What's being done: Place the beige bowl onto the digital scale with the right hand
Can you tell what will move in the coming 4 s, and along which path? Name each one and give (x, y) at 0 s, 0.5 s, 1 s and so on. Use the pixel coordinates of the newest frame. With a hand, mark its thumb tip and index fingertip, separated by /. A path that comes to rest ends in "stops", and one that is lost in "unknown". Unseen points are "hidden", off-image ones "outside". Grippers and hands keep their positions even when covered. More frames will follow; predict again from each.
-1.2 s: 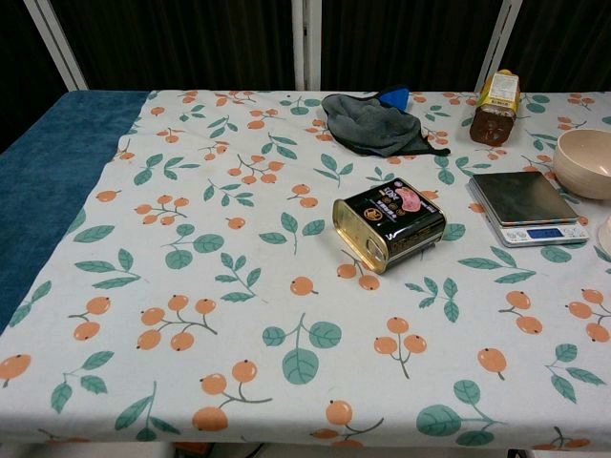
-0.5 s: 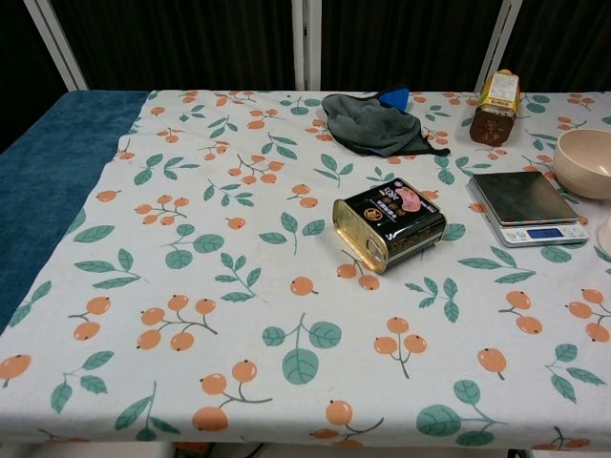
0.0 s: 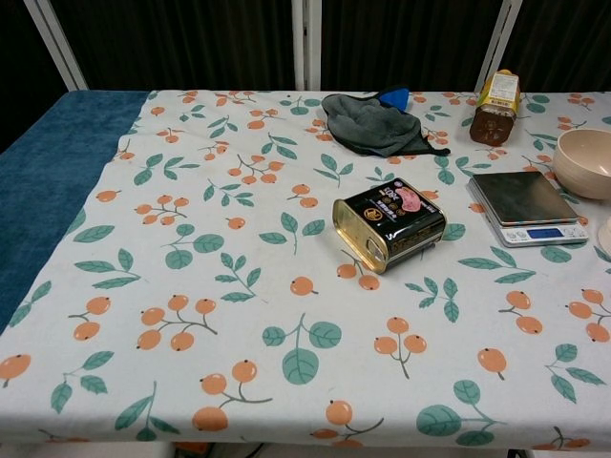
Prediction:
beige bowl: (598, 164) (598, 164) (598, 164) (598, 164) (596, 160) (583, 146) (551, 157) (544, 162) (544, 162)
five-fingered robot hand: outside (609, 179)/(594, 110) (609, 185)/(585, 114) (608, 191)/(583, 123) (602, 189)/(586, 127) (589, 176)/(570, 112) (561, 189)/(528, 119) (557, 198)/(507, 115) outside

